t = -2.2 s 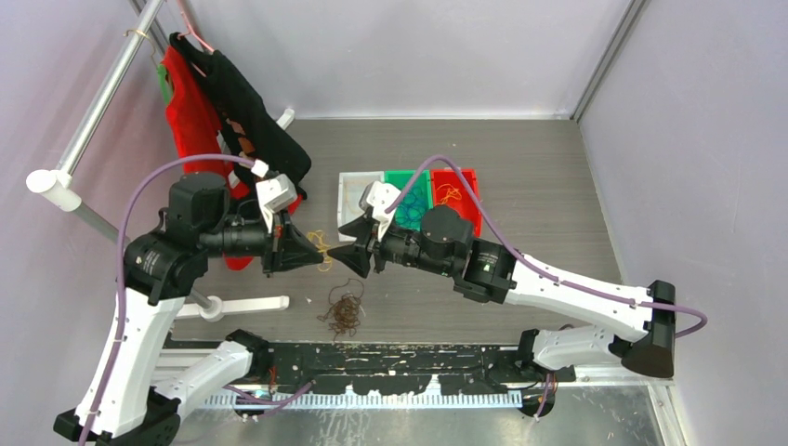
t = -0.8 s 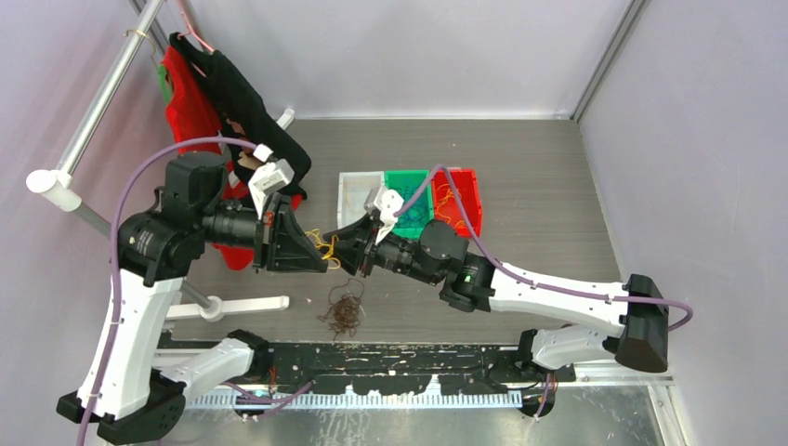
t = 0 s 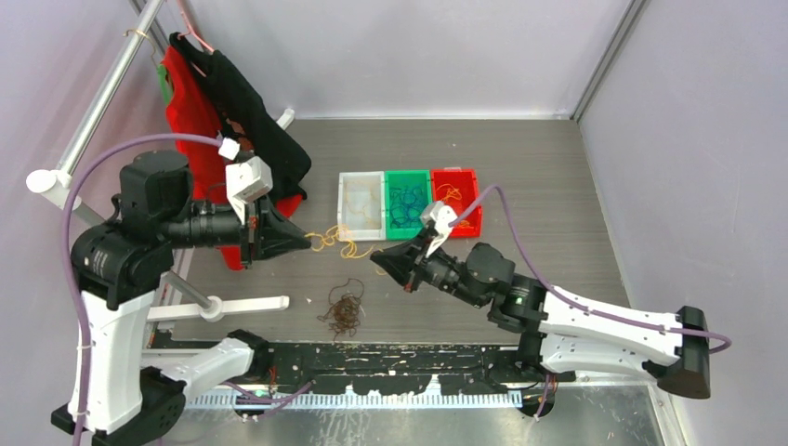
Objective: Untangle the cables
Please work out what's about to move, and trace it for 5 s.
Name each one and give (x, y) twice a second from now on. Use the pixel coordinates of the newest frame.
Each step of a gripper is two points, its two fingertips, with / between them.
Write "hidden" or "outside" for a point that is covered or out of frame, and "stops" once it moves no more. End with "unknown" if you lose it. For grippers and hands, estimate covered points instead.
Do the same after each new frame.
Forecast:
yellow cable: (340, 243) (335, 213) (351, 202) (465, 220) (467, 234) (462, 226) (458, 218) (454, 212) stops
robot's left gripper: (311, 239)/(312, 240) (276, 199)/(277, 200) (259, 187)/(260, 188) (298, 232)/(306, 251) (294, 238)/(307, 275) (294, 241)/(307, 280) (292, 239)/(307, 279) (292, 237)/(308, 274) (294, 247)/(310, 282) (293, 256)/(309, 290) (291, 257)/(307, 292)
robot's right gripper: (371, 254)/(372, 253) (423, 243)/(424, 242) (479, 221)/(480, 221) (478, 208)/(479, 208) (481, 173)/(482, 173) (481, 167)/(482, 167) (465, 187)/(469, 188) (457, 184)/(474, 188) (391, 254)/(410, 248) (357, 292)/(371, 283) (353, 277)/(353, 277)

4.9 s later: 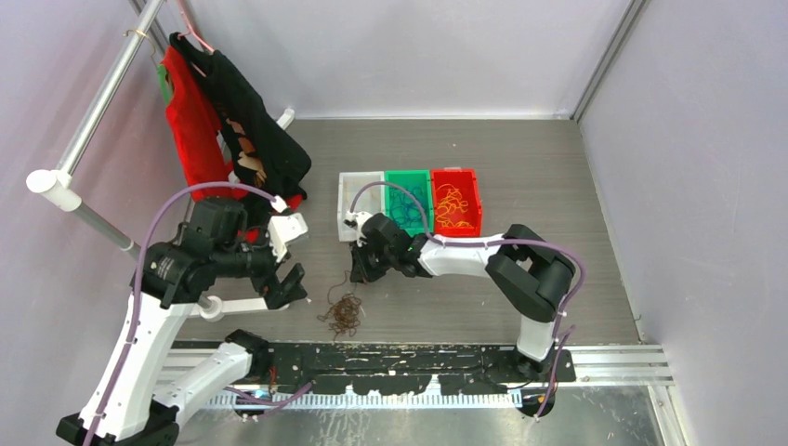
yellow cable: (361, 203) (361, 203) (361, 203) (361, 203) (361, 203) (361, 203) (366, 206) (368, 207) (368, 207) (371, 191) (399, 84)
brown cable bundle: (343, 312) (342, 289) (340, 278) (337, 287) stops
single brown cable: (345, 306) (342, 282) (340, 275) (337, 285) (336, 289) (344, 287) stops
robot's left gripper: (291, 257)/(307, 292) (296, 254)/(312, 289) (305, 248)/(320, 284) (316, 254)/(326, 285) (324, 267)/(324, 267) (311, 272)/(311, 273) (305, 274)/(306, 275) (304, 272)/(304, 273) stops
robot's right gripper: (353, 278)/(353, 278) (345, 240)/(345, 240) (340, 255)/(340, 255) (327, 273)/(327, 273) (332, 263)/(340, 254) (353, 196)/(371, 190) (362, 211)/(375, 206) (365, 206)/(376, 201) (367, 217)/(376, 213) (372, 206)/(372, 206) (442, 97)/(443, 97)

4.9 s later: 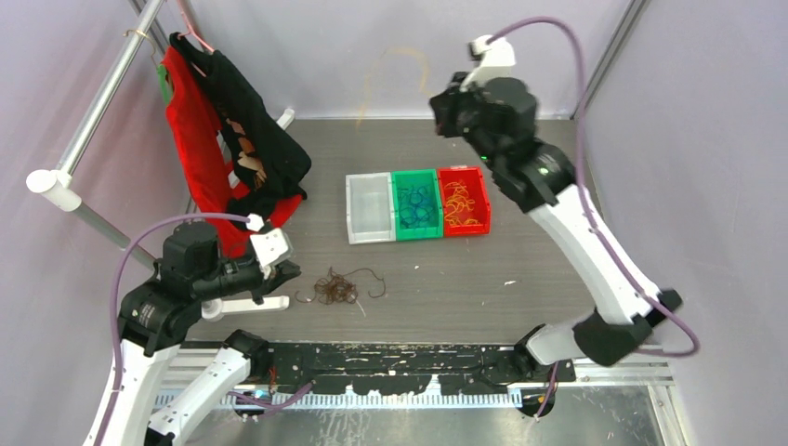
yellow cable: (393, 74) (448, 169) (469, 162) (485, 155) (464, 172) (453, 181) (455, 186) (460, 194) stops
robot's right gripper: (431, 102)/(431, 102) (469, 135)/(470, 135) (494, 141)/(494, 141) (511, 136)/(512, 136) (488, 163)/(489, 163) (463, 170)/(463, 170) (456, 171)/(456, 172) (460, 187)/(460, 187) (454, 195)/(463, 199) (461, 180)/(476, 185) (366, 247)/(381, 243)

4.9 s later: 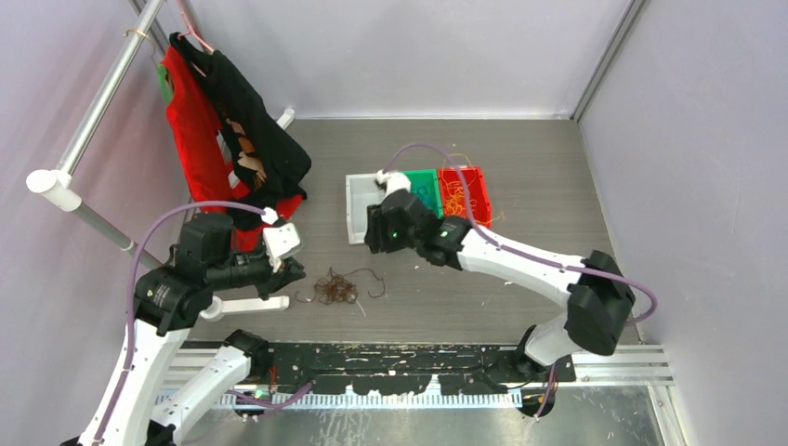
brown cable bundle: (339, 288) (339, 288) (339, 288) (341, 289) (343, 286) (345, 282) (345, 280) (346, 281) (339, 280) (334, 273) (339, 263)
single brown cable: (346, 286) (346, 286) (345, 283) (340, 281) (337, 275) (336, 267) (333, 262) (332, 258) (320, 243) (301, 209) (279, 163)
robot's left gripper: (305, 268)/(307, 272) (303, 270)/(305, 275) (302, 262)/(310, 281) (315, 248)/(327, 270) (341, 260)/(348, 276) (349, 249)/(350, 250) (340, 233)/(341, 234) (339, 230)/(339, 231) (333, 212)/(333, 213) (322, 163)/(323, 164) (290, 81)/(290, 82)
robot's right gripper: (368, 238)/(382, 234) (376, 282)/(385, 279) (378, 276)/(378, 276) (348, 244)/(348, 244) (339, 240)/(339, 240) (340, 246)/(348, 233) (357, 259)/(371, 236) (321, 254)/(328, 240) (317, 255)/(322, 248) (328, 268)/(337, 262) (334, 277)/(345, 271)

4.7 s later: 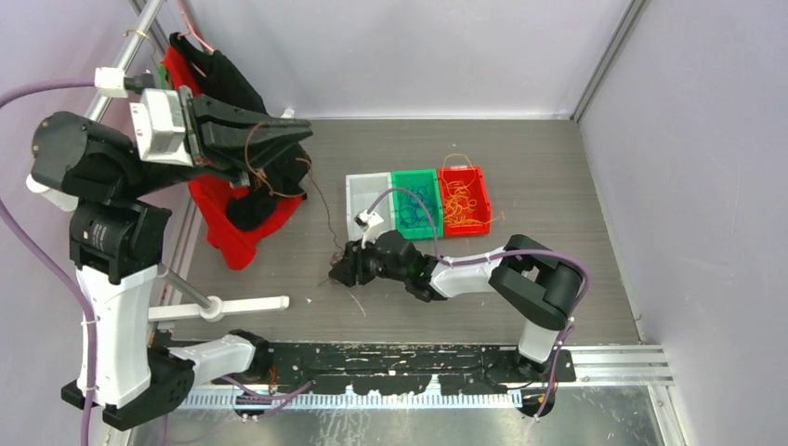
brown cable bundle: (339, 266) (334, 261) (313, 268) (321, 292) (320, 289) (323, 289) (325, 291) (325, 292) (331, 290) stops
single brown cable: (293, 185) (269, 151) (263, 161) (269, 179) (267, 174) (265, 152) (243, 126) (221, 106) (187, 128) (249, 158) (283, 166)
robot's left gripper: (310, 124)/(311, 125) (249, 28)/(250, 29) (263, 64)/(265, 65) (272, 85)/(273, 87) (272, 84)/(273, 86) (261, 35)/(263, 37) outside outside outside (215, 27)/(217, 29) (271, 46)/(272, 47)
robot's right gripper: (330, 273)/(341, 267) (338, 282)/(351, 276) (346, 280)/(364, 270) (316, 249)/(330, 224) (299, 251)/(306, 239) (319, 269)/(324, 266) (331, 271)/(342, 268) (333, 275)/(349, 271) (347, 278)/(363, 274) (344, 257)/(353, 250) (340, 274)/(356, 254)

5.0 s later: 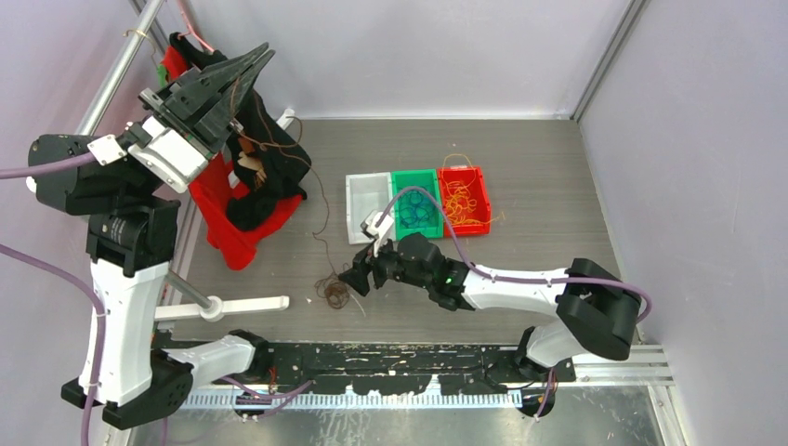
single brown cable: (286, 166) (286, 166) (334, 206) (351, 208) (368, 209) (369, 210) (368, 212) (367, 214) (371, 211) stops
robot's left gripper: (270, 46)/(271, 47) (267, 47)/(268, 48) (302, 149)/(302, 150) (335, 240)/(335, 242) (349, 216)/(349, 216) (362, 197)/(365, 201) (344, 173)/(360, 194) (279, 171)/(307, 192) (259, 190)/(289, 207) (270, 247)/(294, 265) (276, 246)/(299, 267)
robot's right gripper: (340, 275)/(356, 255) (335, 283)/(341, 273) (348, 247)/(348, 247) (351, 246)/(351, 246) (371, 207)/(371, 207) (376, 192)/(376, 192) (372, 182)/(372, 182) (356, 201)/(362, 201) (359, 192)/(373, 191) (342, 258)/(359, 248) (334, 285)/(343, 279)

